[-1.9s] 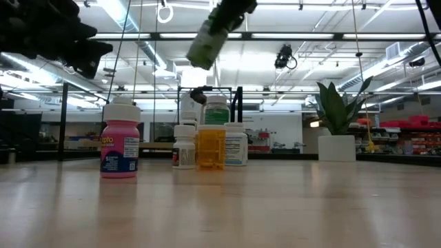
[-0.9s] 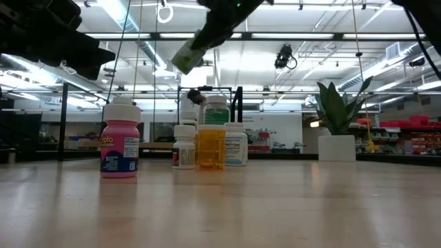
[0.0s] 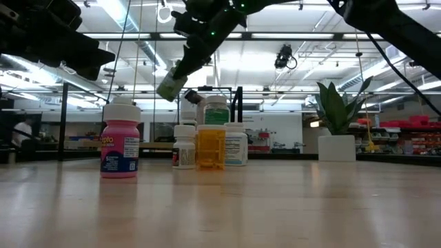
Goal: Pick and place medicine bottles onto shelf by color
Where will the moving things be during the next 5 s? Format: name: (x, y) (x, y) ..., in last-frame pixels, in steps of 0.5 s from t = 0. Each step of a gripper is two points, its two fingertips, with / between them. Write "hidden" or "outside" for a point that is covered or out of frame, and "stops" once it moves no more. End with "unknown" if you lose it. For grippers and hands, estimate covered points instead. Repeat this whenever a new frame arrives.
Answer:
green caffeine bottle: (174, 81) (182, 86) (181, 93) (180, 99) (182, 108) (185, 114) (185, 114) (184, 101) (185, 86) (204, 92) (227, 104)
robot's left gripper: (114, 58)/(99, 46) (114, 58)/(99, 46) (114, 58)/(99, 46) (114, 58)/(99, 46) (114, 58)/(99, 46) (114, 57)/(99, 46) (114, 57)/(99, 46) (114, 58)/(99, 46) (114, 57)/(99, 46) (114, 57)/(99, 46) (116, 49)/(101, 36)
robot's right gripper: (175, 78)/(176, 79) (182, 82)/(182, 85) (182, 93)/(183, 94) (177, 96)/(178, 94) (185, 112)/(185, 110) (186, 114)/(186, 111) (186, 115)/(187, 112) (187, 102)/(188, 100) (186, 91)/(186, 90) (202, 43)/(195, 53) (233, 68)/(220, 84)

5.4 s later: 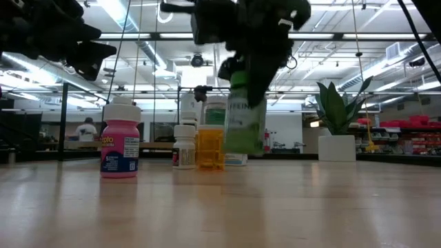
green caffeine bottle: (246, 114) (258, 133) (257, 136) (257, 136) (257, 136) (257, 136) (258, 135) (259, 135) (246, 107) (215, 76) (191, 101)
robot's left gripper: (115, 51)/(101, 35) (115, 51)/(102, 35) (136, 61)/(128, 45) (179, 66)/(175, 46) (221, 79)/(224, 59) (255, 93)/(262, 79) (260, 104)/(263, 96) (259, 123)/(261, 120) (253, 94)/(255, 87) (214, 57)/(216, 52) (186, 99)/(191, 99)
robot's right gripper: (255, 104)/(242, 116) (264, 127)/(251, 133) (249, 70)/(236, 84) (285, 36)/(271, 56) (315, 6)/(299, 29) (330, 7)/(315, 31) (328, 10)/(313, 34) (332, 3)/(315, 30) (329, 6)/(314, 31) (326, 9)/(314, 32) (330, 2)/(316, 27)

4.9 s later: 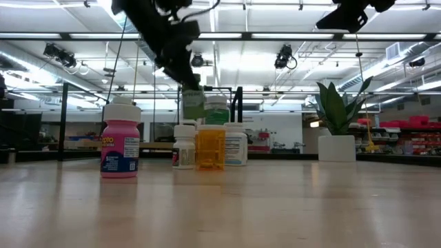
green caffeine bottle: (193, 97) (185, 118) (185, 123) stops
white bottle with light blue label: (234, 144) (234, 144) (234, 144) (234, 144) (234, 144) (234, 144) (234, 144) (234, 144) (235, 144) (237, 137) (223, 115)
robot's left gripper: (191, 90)/(196, 90) (181, 111)/(189, 111) (183, 119)/(191, 118) (186, 111)/(195, 112) (194, 90)/(199, 87) (222, 107)/(230, 102) (230, 120)/(238, 124) (233, 129)/(244, 131) (233, 137)/(241, 139) (234, 132)/(241, 133) (231, 95)/(238, 90)
robot's right gripper: (331, 3)/(316, 28) outside/(315, 25) outside/(317, 23) outside/(317, 23) outside/(317, 23) outside/(314, 15) outside/(315, 19) stops

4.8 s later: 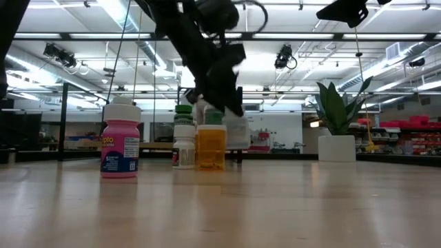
white bottle with light blue label: (236, 128) (202, 94) (160, 99) (154, 112) (160, 128) stops
robot's left gripper: (235, 116)/(242, 115) (206, 74)/(212, 68) (158, 91)/(164, 88) (151, 104)/(159, 105) (156, 122)/(166, 122) (155, 123)/(165, 123) (155, 111)/(168, 112) (162, 90)/(170, 84) (145, 78)/(137, 55) (124, 112)/(93, 96) (139, 127)/(113, 121)
robot's right gripper: outside/(317, 18) outside/(316, 18) outside/(313, 16) outside/(311, 14) outside/(311, 14) outside/(312, 15) outside/(312, 15) outside/(312, 15) outside/(310, 10) stops

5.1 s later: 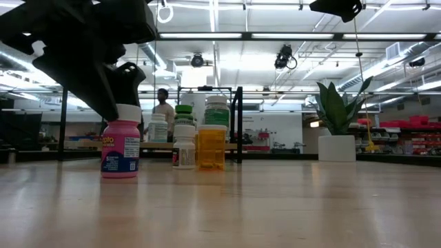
pink Pepto bottle: (121, 141) (135, 133) (147, 127) (155, 122) (153, 124) stops
robot's left gripper: (140, 126)/(116, 120) (138, 126)/(126, 123) (162, 109)/(163, 109) (157, 113)/(162, 114) (150, 116)/(157, 118) (151, 121)/(159, 121) (154, 112)/(166, 113) (172, 94)/(179, 94) (193, 102)/(193, 96) (189, 131)/(185, 131) (192, 138)/(190, 140)

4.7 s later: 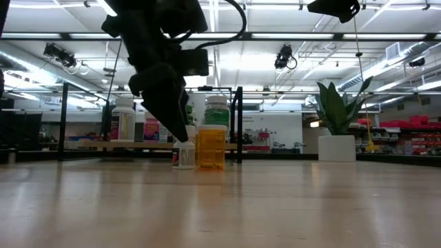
small white bottle with red and black label: (184, 147) (183, 147) (142, 104) (116, 115) (114, 123) (110, 127) stops
robot's left gripper: (189, 139)/(186, 141) (190, 138)/(189, 139) (150, 98)/(151, 99) (115, 106)/(123, 108) (113, 115)/(122, 118) (110, 121)/(120, 124) (110, 117)/(124, 123) (139, 100)/(148, 106) (177, 88)/(179, 85) (203, 104)/(210, 101) (206, 130)/(216, 133)
robot's right gripper: outside/(307, 10) outside/(307, 10) outside/(308, 11) outside/(305, 5) outside outside outside outside stops

